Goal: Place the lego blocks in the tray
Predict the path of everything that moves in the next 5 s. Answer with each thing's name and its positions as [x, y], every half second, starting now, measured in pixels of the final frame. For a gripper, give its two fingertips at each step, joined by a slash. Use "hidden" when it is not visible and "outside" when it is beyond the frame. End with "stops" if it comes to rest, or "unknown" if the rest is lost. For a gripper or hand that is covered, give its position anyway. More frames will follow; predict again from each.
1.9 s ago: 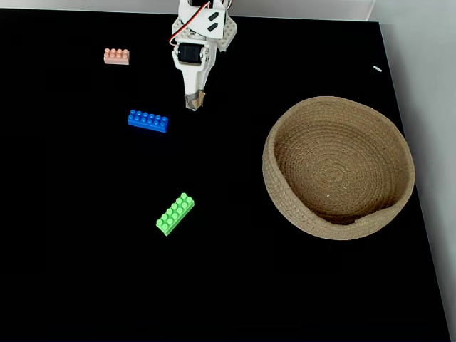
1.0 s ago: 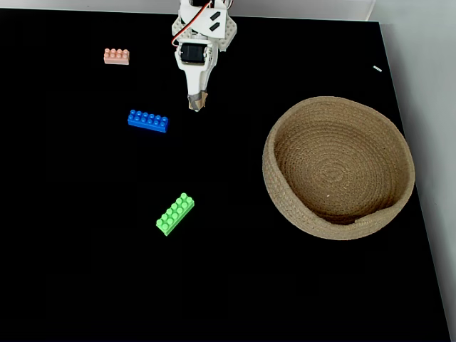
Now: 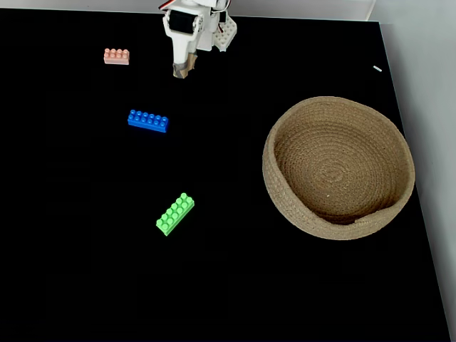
pink lego block: [116, 56] [116, 56] [116, 56] [116, 56] [116, 56] [116, 57] [113, 63] [76, 80] [195, 110] [281, 130] [301, 146]
white robot gripper: [180, 76]/[190, 68] [99, 85]/[122, 68] [111, 67]/[130, 41] [123, 54]/[136, 27] [111, 65]/[126, 38] [107, 74]/[122, 48] [110, 75]/[120, 56] [75, 90]/[88, 76] [200, 117]/[199, 106] [289, 134]/[279, 124] [285, 141]/[280, 128]

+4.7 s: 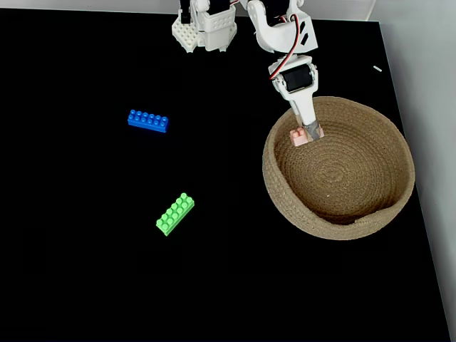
pink lego block: [306, 135] [297, 154] [287, 174] [285, 178] stops
blue lego block: [148, 120] [148, 120] [148, 120] [148, 120] [148, 120] [149, 121] [151, 124] [151, 125] [152, 125] [181, 125] [256, 123]
white robot gripper: [315, 138]/[303, 128] [265, 142]/[265, 127] [215, 146]/[226, 126] [159, 130]/[176, 105] [128, 126]/[147, 100] [127, 133]/[144, 107] [135, 131]/[146, 112] [135, 132]/[144, 114] [138, 133]/[144, 116] [167, 133]/[171, 118] [243, 133]/[242, 120]

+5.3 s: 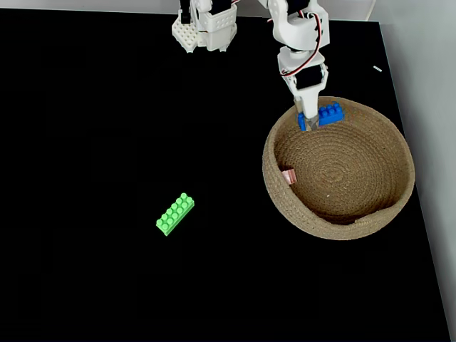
blue lego block: [321, 117] [333, 166] [338, 185] stops
white robot gripper: [312, 129]/[303, 115] [295, 146]/[283, 123] [217, 157]/[207, 127] [201, 175]/[174, 142] [186, 204]/[155, 169] [196, 218]/[167, 185] [189, 211]/[168, 190] [187, 212]/[173, 192] [169, 219]/[166, 191] [148, 219]/[162, 187] [123, 206]/[163, 180]

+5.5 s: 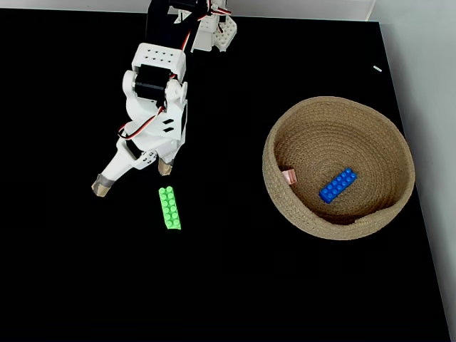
green lego block: [170, 208] [170, 208] [170, 208] [168, 207] [168, 208] [172, 209] [190, 166] [286, 121] [297, 158] [295, 170] [295, 170]
white robot gripper: [98, 194]/[165, 173] [116, 206]/[181, 188] [118, 213]/[182, 195] [115, 216]/[174, 195] [128, 221]/[173, 196] [155, 212]/[172, 198] [169, 173]/[185, 153] [277, 135]/[271, 118] [299, 149]/[283, 121] [241, 118]/[232, 109] [208, 107]/[202, 104]

